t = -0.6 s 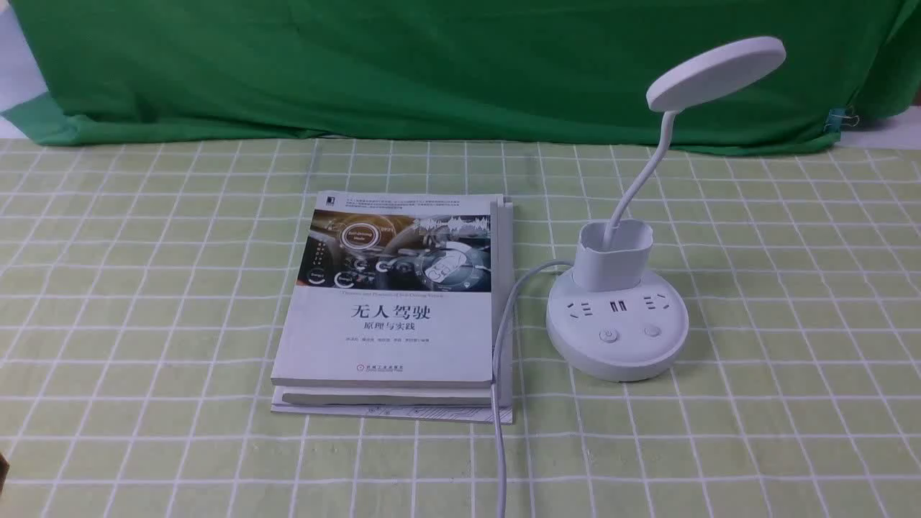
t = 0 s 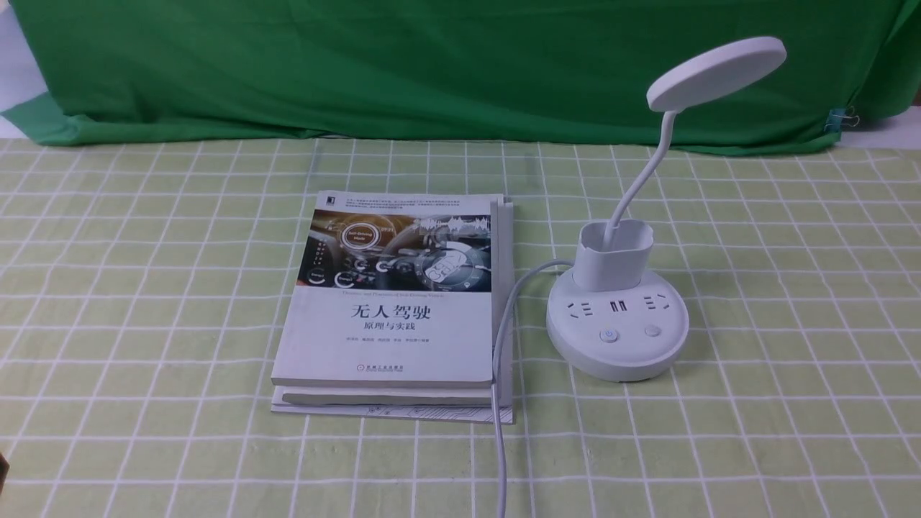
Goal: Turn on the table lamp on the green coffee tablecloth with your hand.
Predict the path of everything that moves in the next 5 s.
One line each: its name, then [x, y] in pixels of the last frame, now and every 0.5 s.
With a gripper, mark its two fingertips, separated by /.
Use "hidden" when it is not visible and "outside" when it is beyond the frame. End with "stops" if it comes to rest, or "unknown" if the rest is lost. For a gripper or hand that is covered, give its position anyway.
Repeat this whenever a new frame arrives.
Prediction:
robot's right gripper: outside outside [892, 371]/[897, 370] [672, 312]/[675, 311] [654, 312]/[657, 311] [653, 300]/[656, 299] [657, 324]/[660, 323] [660, 313]/[663, 312] [679, 311]/[683, 310] [788, 391]/[792, 390] [839, 319]/[846, 317]

